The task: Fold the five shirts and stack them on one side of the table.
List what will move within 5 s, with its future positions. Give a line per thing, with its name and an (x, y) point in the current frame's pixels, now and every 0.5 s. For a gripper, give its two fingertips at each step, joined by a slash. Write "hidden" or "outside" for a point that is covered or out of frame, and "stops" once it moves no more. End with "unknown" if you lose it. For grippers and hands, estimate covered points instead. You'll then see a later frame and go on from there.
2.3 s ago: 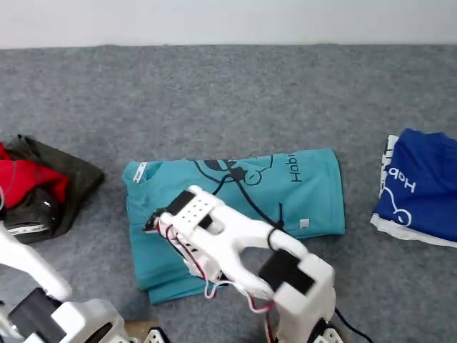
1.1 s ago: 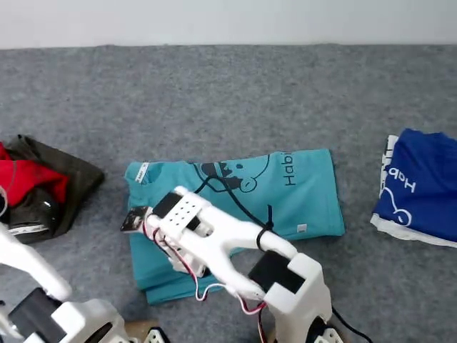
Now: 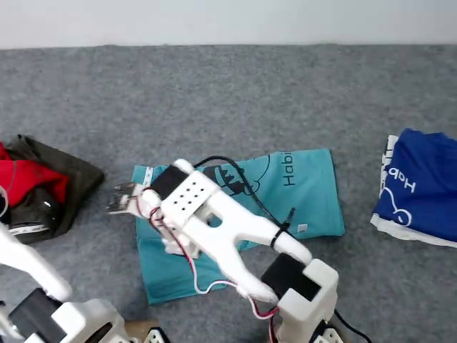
teal printed shirt: (227, 214) (227, 214) (227, 214) (227, 214) (227, 213) (227, 213) (233, 205) (235, 201) stops
right gripper: (193, 253)/(199, 248) (166, 284)/(174, 277) (162, 294)/(173, 284) (168, 301)/(179, 287) (175, 294)/(181, 288) (169, 287)/(174, 281) (175, 245)/(180, 239) (176, 221)/(182, 215) (173, 216)/(180, 208) (182, 218)/(190, 212) (187, 212)/(194, 206)

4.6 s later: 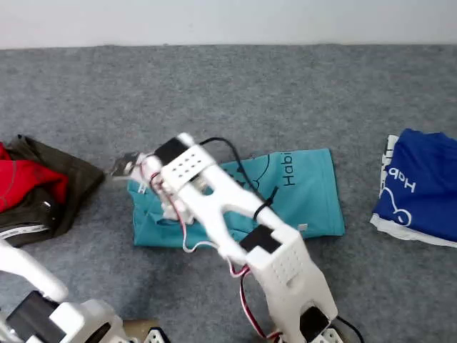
left gripper: outside outside outside outside (16, 202)/(25, 202) (134, 176)/(141, 178) (151, 184)/(159, 186) (149, 184)/(156, 186) (155, 180)/(162, 182) (156, 183)/(163, 185) (155, 185)/(162, 186)
right gripper: (185, 219)/(192, 213) (187, 210)/(194, 204) (208, 219)/(214, 215) (240, 202)/(247, 200) (281, 179)/(289, 177) (285, 170)/(293, 167) (283, 179)/(291, 177) (302, 175)/(310, 172) (306, 181)/(313, 180) (315, 199)/(323, 198) (327, 187)/(335, 186)

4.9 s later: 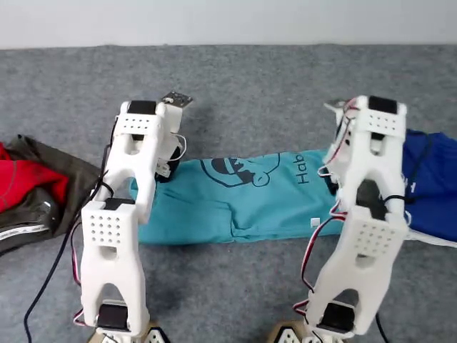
teal printed shirt: (243, 198) (243, 198) (246, 199) (246, 199) (245, 199) (244, 199) (243, 199) (228, 200) (210, 201) (191, 202) (189, 201)
left gripper: (155, 185)/(162, 186) (156, 182)/(163, 184) (155, 180)/(162, 182) (135, 163)/(142, 165) (107, 149)/(116, 150) outside outside outside outside outside outside
right gripper: (329, 192)/(337, 191) (317, 166)/(325, 163) (327, 167)/(335, 165) (325, 164)/(336, 163) (324, 170)/(338, 171) (320, 183)/(331, 183) (315, 195)/(323, 195) (277, 198)/(284, 196) (230, 199)/(236, 195) (183, 199)/(189, 193) (163, 200)/(170, 193)

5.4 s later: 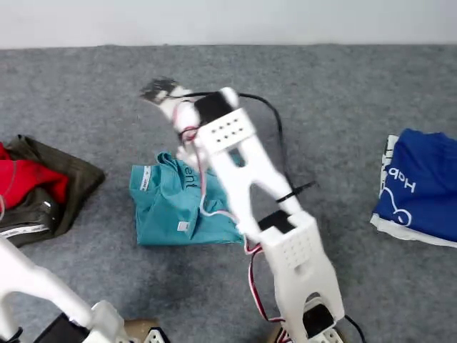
right gripper: (194, 171)/(207, 166) (172, 222)/(186, 212) (168, 227)/(179, 218) (164, 232)/(173, 224) (155, 224)/(162, 216) (143, 220)/(150, 213) (133, 225)/(141, 217) (179, 206)/(191, 199) (204, 212)/(220, 211) (212, 224)/(245, 217) (216, 226)/(234, 220)

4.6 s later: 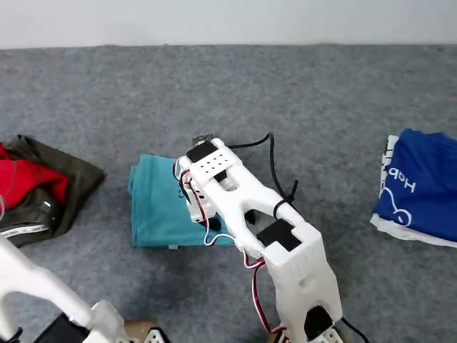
teal printed shirt: (188, 202) (188, 202) (221, 211) (261, 192) (259, 187) (258, 186) (258, 186) (258, 186) (258, 185) (304, 183) (352, 175)
right gripper: (213, 227)/(250, 218) (216, 226)/(230, 220) (265, 222)/(273, 218) (314, 174)/(318, 166) (300, 162)/(311, 152) (276, 163)/(292, 159) (258, 164)/(285, 167) (258, 182)/(300, 187) (271, 183)/(292, 184) (308, 165)/(318, 166) (351, 153)/(360, 155)

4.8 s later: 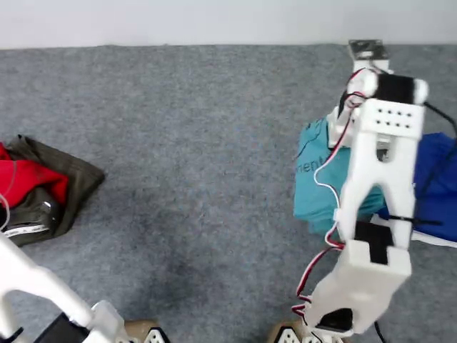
teal printed shirt: (342, 175) (368, 175) (393, 175) (419, 175) (417, 177) (414, 177) (415, 179) stops
right gripper: (337, 152)/(346, 154) (373, 154)/(382, 157) (408, 157)/(417, 161) (444, 160)/(453, 164) (439, 161)/(450, 167) (409, 176)/(419, 181) (425, 198)/(434, 203) outside outside outside (377, 239)/(385, 243)

